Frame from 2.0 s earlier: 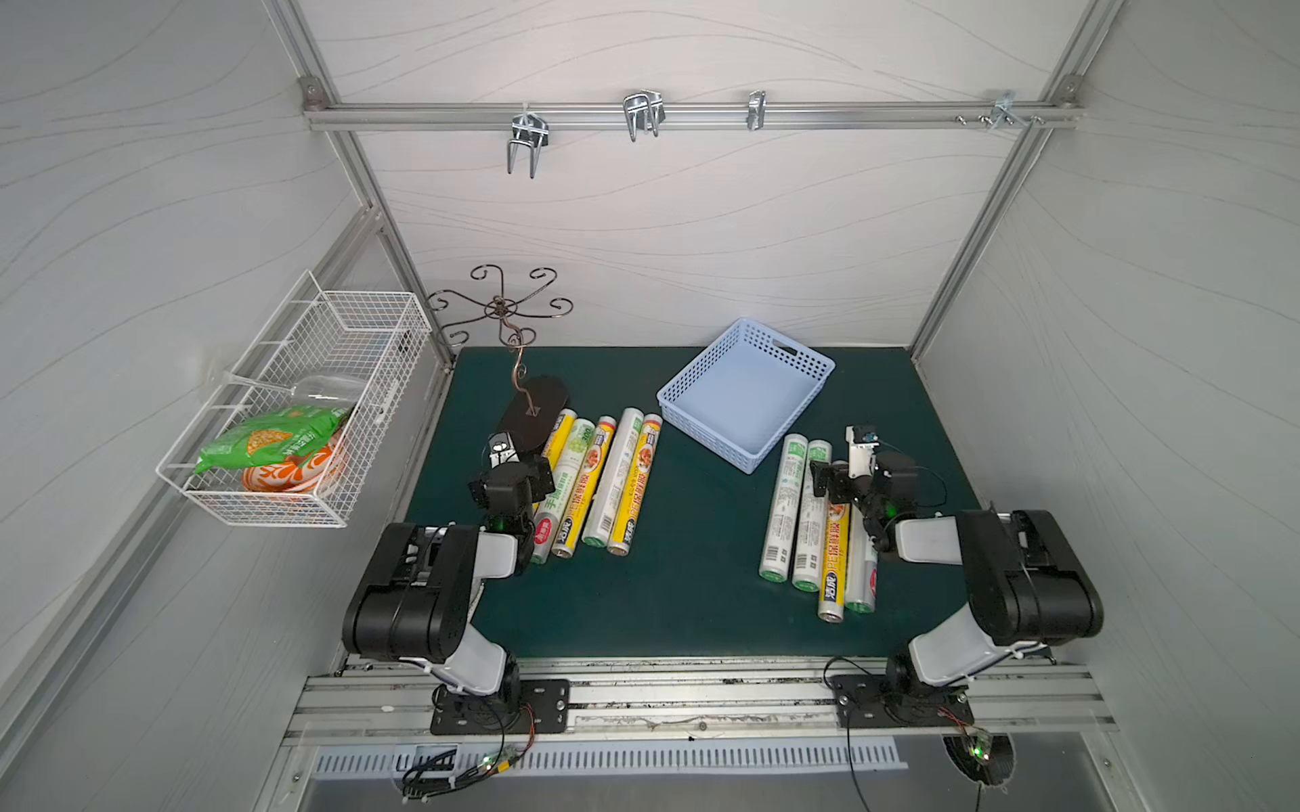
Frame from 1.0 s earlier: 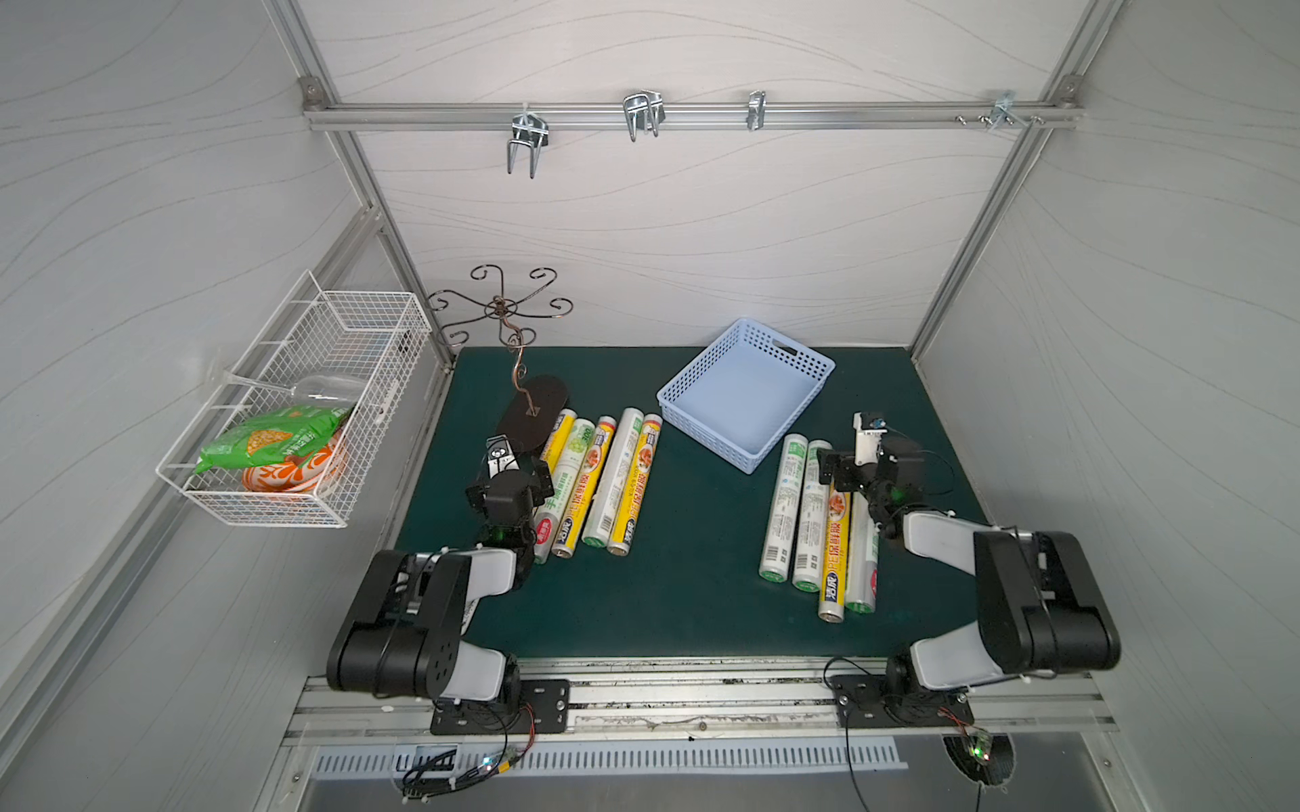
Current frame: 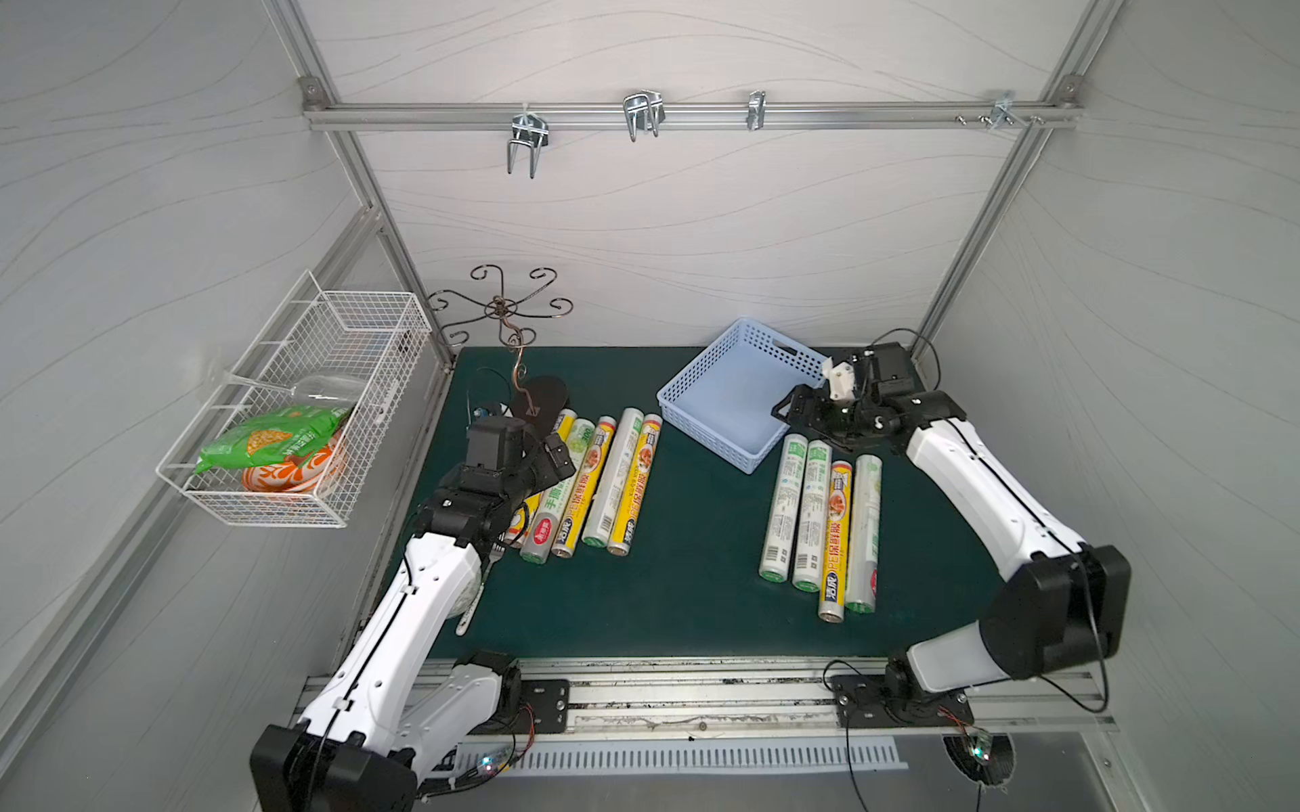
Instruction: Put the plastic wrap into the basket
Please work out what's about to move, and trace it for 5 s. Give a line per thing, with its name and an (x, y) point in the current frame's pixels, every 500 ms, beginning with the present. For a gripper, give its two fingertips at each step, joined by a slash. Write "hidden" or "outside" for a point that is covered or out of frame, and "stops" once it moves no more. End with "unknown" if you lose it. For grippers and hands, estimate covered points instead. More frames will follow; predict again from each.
light blue plastic basket: (745, 394) (745, 394) (745, 394) (745, 394) (745, 395) (745, 399) (739, 411) (726, 432) (717, 458) (719, 482) (721, 493)
white and green plastic wrap roll: (784, 507) (784, 507) (784, 507) (784, 507) (784, 507) (787, 508) (792, 510) (794, 510) (798, 512) (806, 514) (810, 516)
yellow plastic wrap roll: (835, 540) (835, 540) (835, 540) (835, 540) (835, 540) (837, 541) (841, 542) (842, 542) (845, 543) (855, 546) (861, 548)
robot's left gripper: (515, 470)/(565, 447) (536, 486)/(585, 469) (552, 482)/(597, 463) stops
robot's right gripper: (775, 411)/(812, 430) (776, 405)/(811, 424) (782, 404)/(810, 418) (788, 402)/(807, 410) (793, 407)/(804, 412) (802, 407)/(808, 409) (795, 410)/(799, 411) (782, 427)/(785, 428) (775, 452)/(778, 452) (777, 474)/(780, 474) (776, 484)/(791, 486)

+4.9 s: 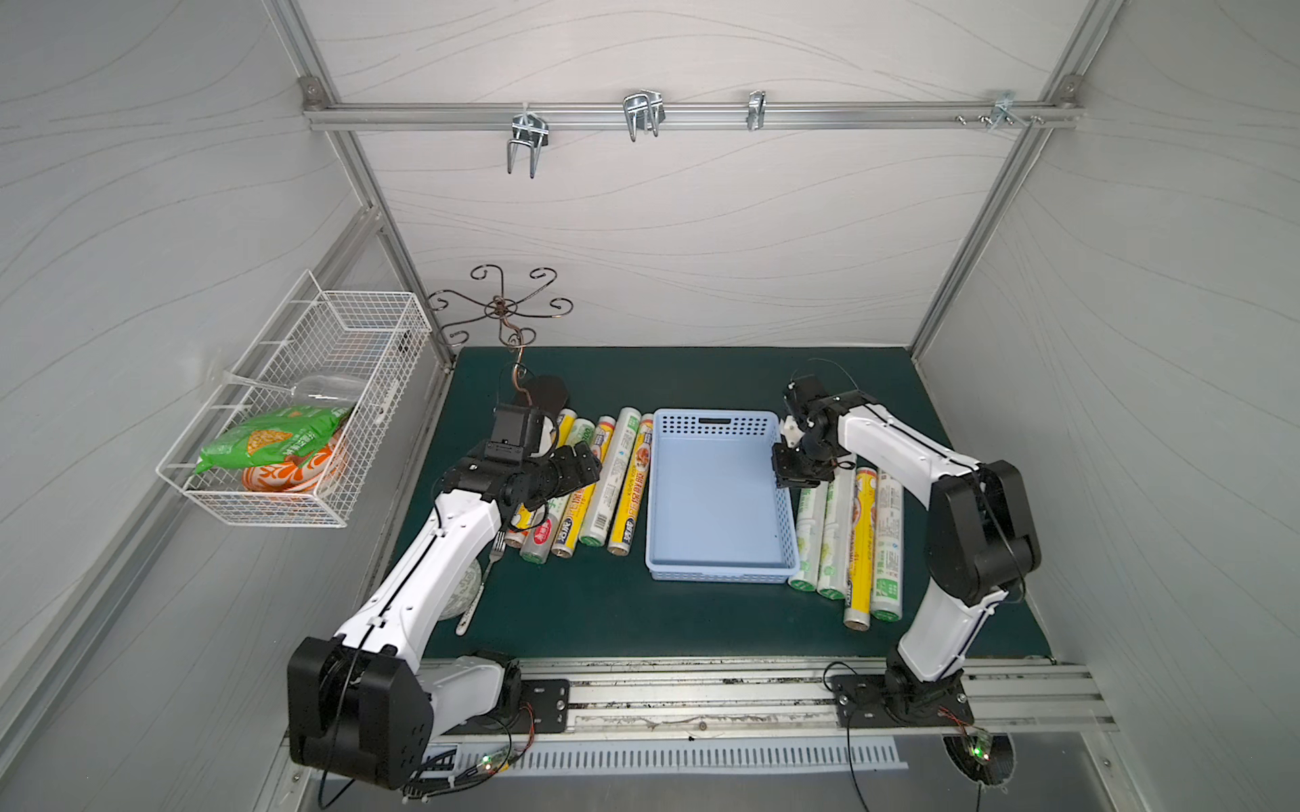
white and green plastic wrap roll: (810, 516) (810, 516) (810, 516) (809, 515) (808, 514) (806, 512) (813, 478) (826, 452) (770, 445) (754, 467) (751, 479)
robot's right gripper: (778, 485)/(787, 486) (791, 468)/(813, 473) (803, 492)/(831, 500) (795, 503)/(825, 513) (792, 508)/(821, 518) (791, 507)/(814, 514) (796, 473)/(819, 480) (811, 447)/(837, 454) (751, 440)/(776, 445) (736, 462)/(762, 467) (737, 482)/(762, 486)

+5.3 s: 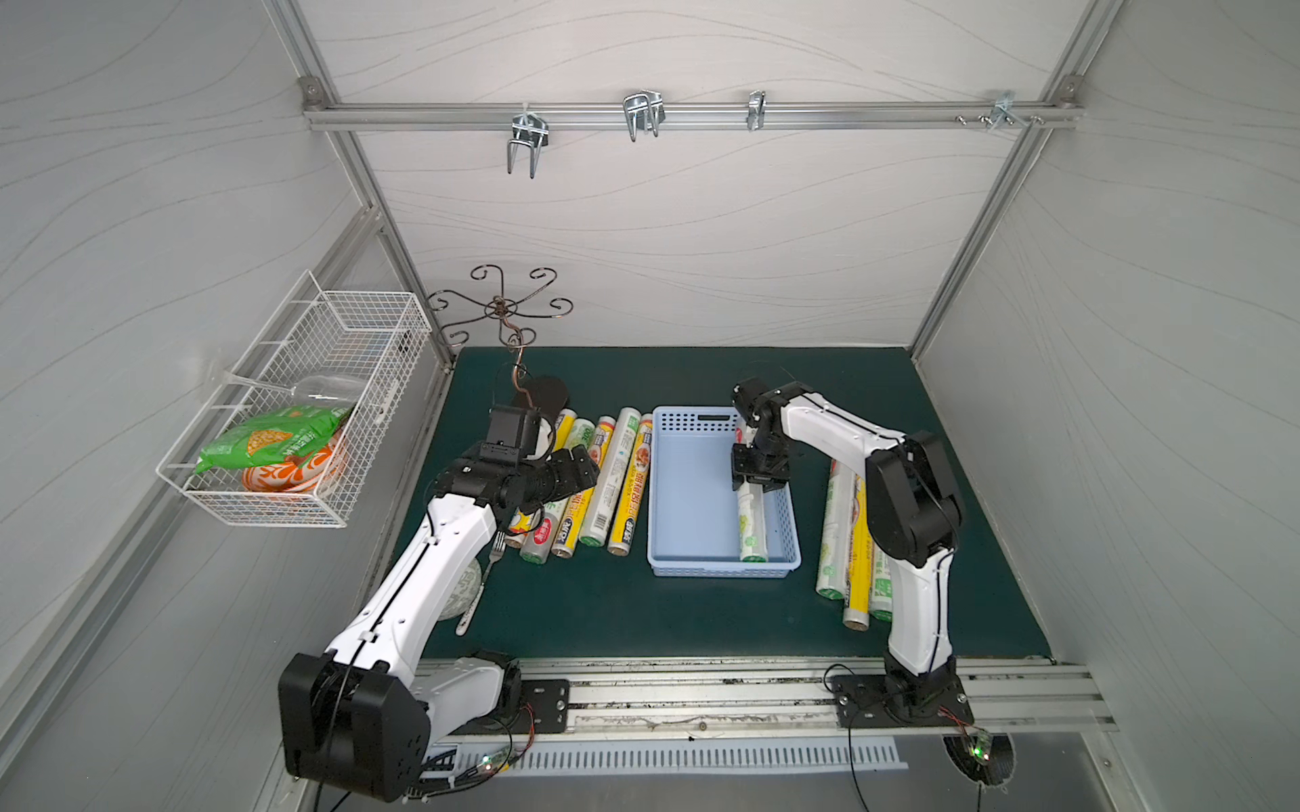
robot's left gripper: (556, 489)/(599, 470) (556, 489)/(599, 470) (557, 489)/(599, 470) (565, 489)/(604, 474) (590, 478)/(626, 472) (611, 480)/(638, 479) (616, 492)/(641, 494) (620, 490)/(645, 493) (625, 485)/(651, 488) stops
robot's right gripper: (734, 487)/(759, 490) (737, 492)/(762, 493) (735, 471)/(772, 473) (734, 451)/(770, 455) (758, 474)/(794, 478) (780, 497)/(815, 503) (787, 511)/(822, 517) (788, 516)/(823, 523) (788, 521)/(820, 532) stops

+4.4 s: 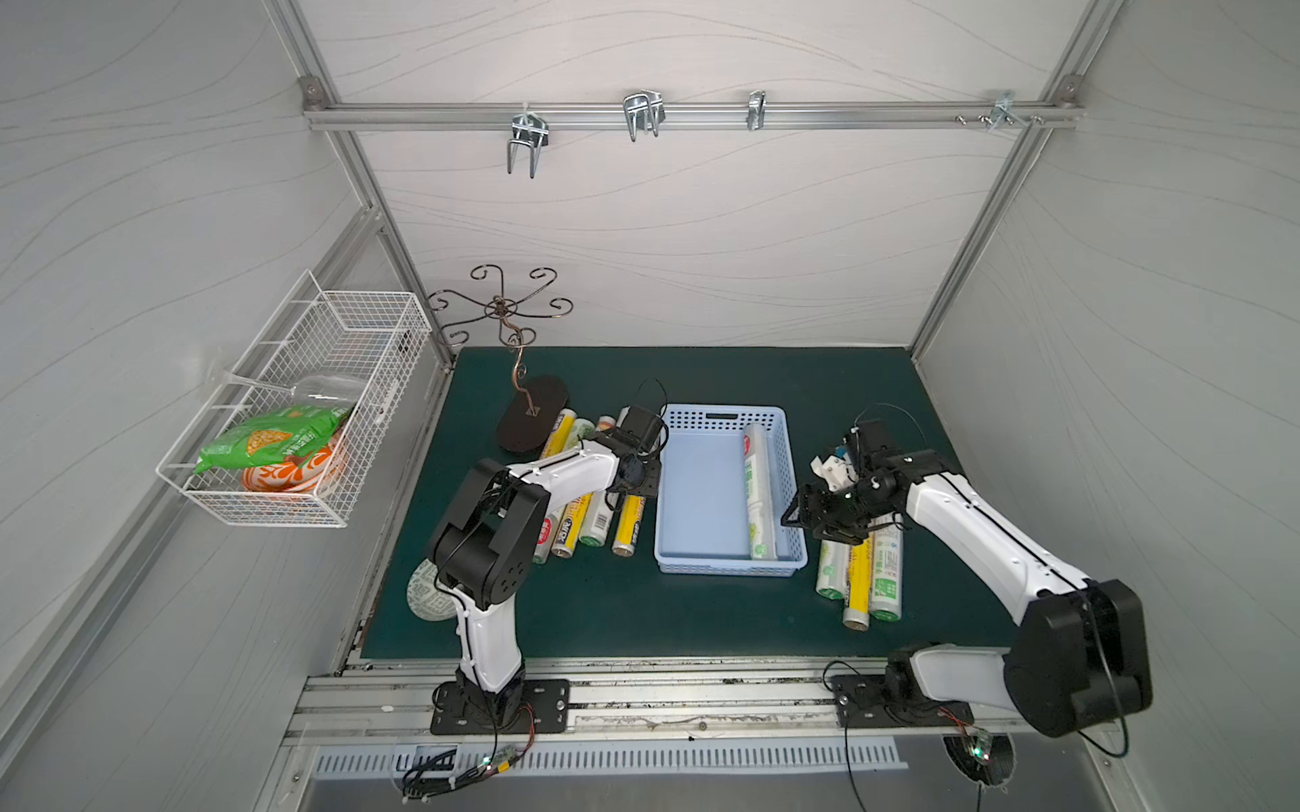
yellow plastic wrap roll: (636, 485) (637, 485) (638, 485) (637, 467) (654, 456) (691, 466) (715, 483) (721, 488) (729, 489) (738, 491) (741, 493)
robot's left gripper: (629, 481)/(654, 485) (633, 484)/(655, 487) (634, 484)/(653, 486) (624, 470)/(645, 471) (643, 457)/(664, 455) (688, 464)/(710, 461) (708, 482)/(729, 479) (716, 485)/(736, 482) (723, 489)/(743, 486) (730, 492)/(750, 489) (726, 490)/(755, 486)

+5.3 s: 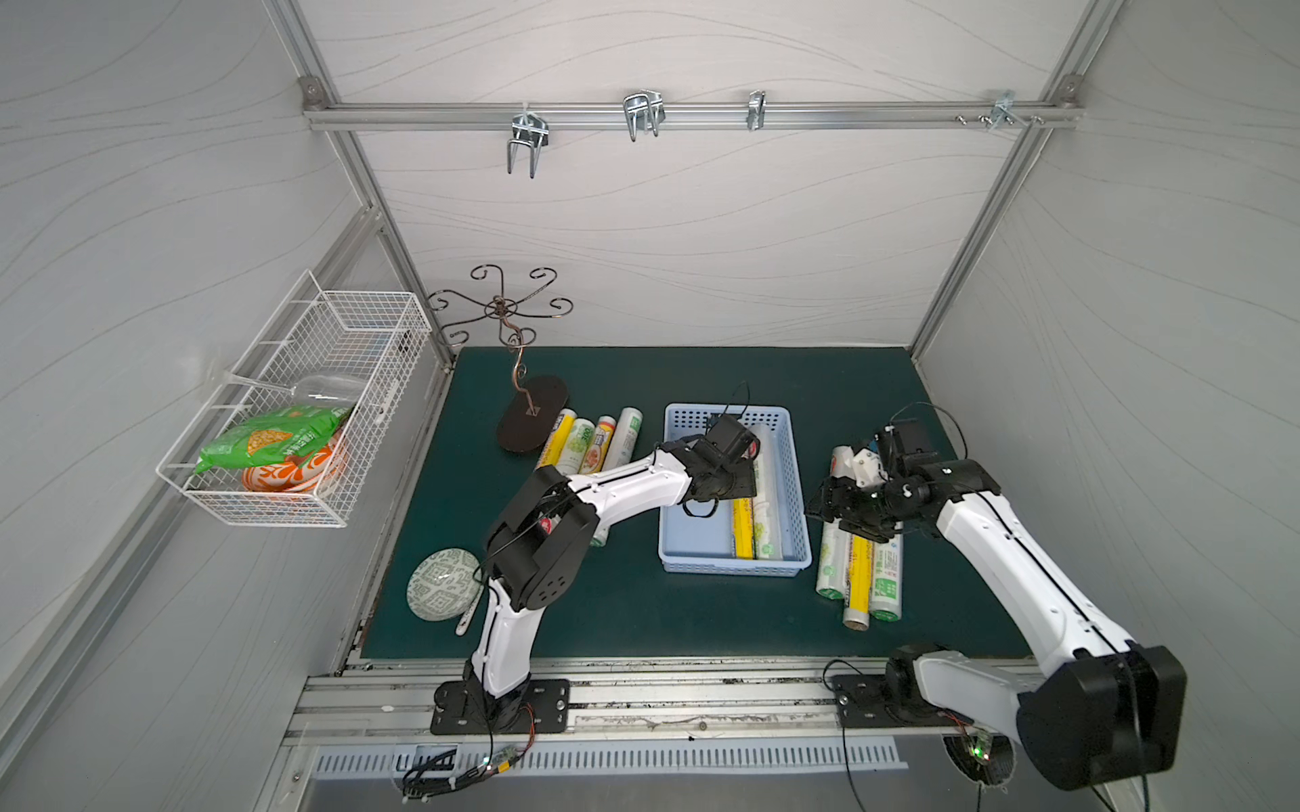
white and green plastic wrap roll: (837, 522) (837, 522) (837, 522) (837, 522) (837, 522) (832, 520) (827, 518) (822, 516) (824, 511) (825, 459) (780, 441)
robot's left gripper: (722, 486)/(754, 482) (698, 433)/(743, 433) (627, 426)/(683, 429) (586, 437)/(643, 436) (583, 442)/(639, 441) (580, 445)/(636, 444) (580, 448)/(636, 446) (579, 451)/(635, 449) (577, 453)/(632, 451) (572, 453)/(627, 450) (562, 456)/(618, 452)
robot's right gripper: (806, 511)/(839, 526) (824, 489)/(860, 504) (828, 480)/(873, 499) (822, 489)/(867, 509) (813, 502)/(857, 519) (807, 507)/(848, 521) (801, 514)/(839, 527) (805, 518)/(830, 526) (806, 514)/(831, 522) (818, 463)/(845, 469) (761, 446)/(786, 452)

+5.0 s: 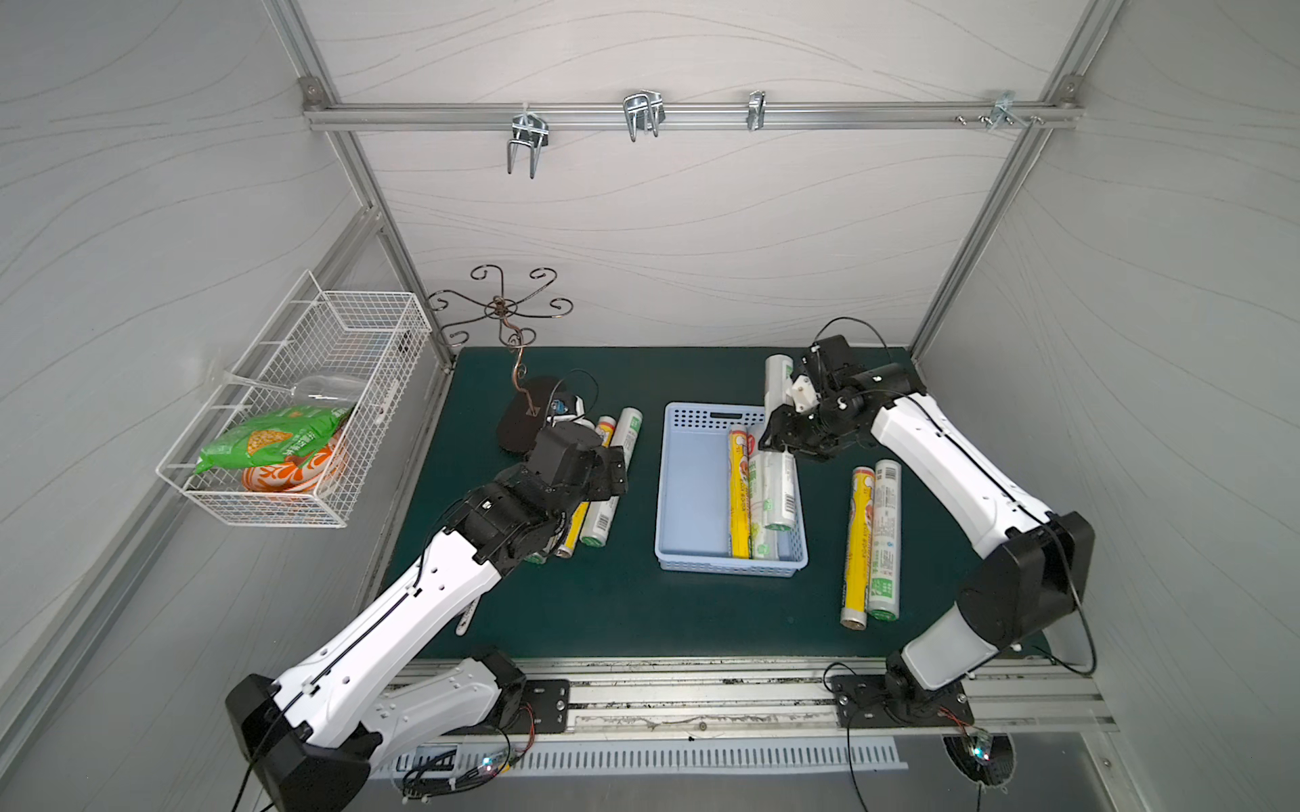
white and green plastic wrap roll: (780, 441) (748, 451) (715, 465) (697, 469) (692, 477) (682, 485) stops
robot's left gripper: (562, 456)/(618, 452) (551, 456)/(608, 452) (551, 456)/(608, 452) (548, 459)/(605, 455) (548, 461)/(605, 457) (549, 463)/(605, 459) (550, 465)/(606, 461) (552, 466)/(608, 464) (564, 457)/(619, 458) (575, 463)/(624, 463) (585, 472)/(630, 474)
robot's right gripper: (761, 446)/(786, 452) (730, 453)/(753, 460) (699, 469)/(722, 476) (681, 471)/(703, 479) (675, 486)/(696, 494) (673, 488)/(696, 495) (671, 475)/(700, 483) (686, 456)/(716, 462) (727, 461)/(760, 467) (772, 487)/(817, 498) (793, 508)/(838, 523)

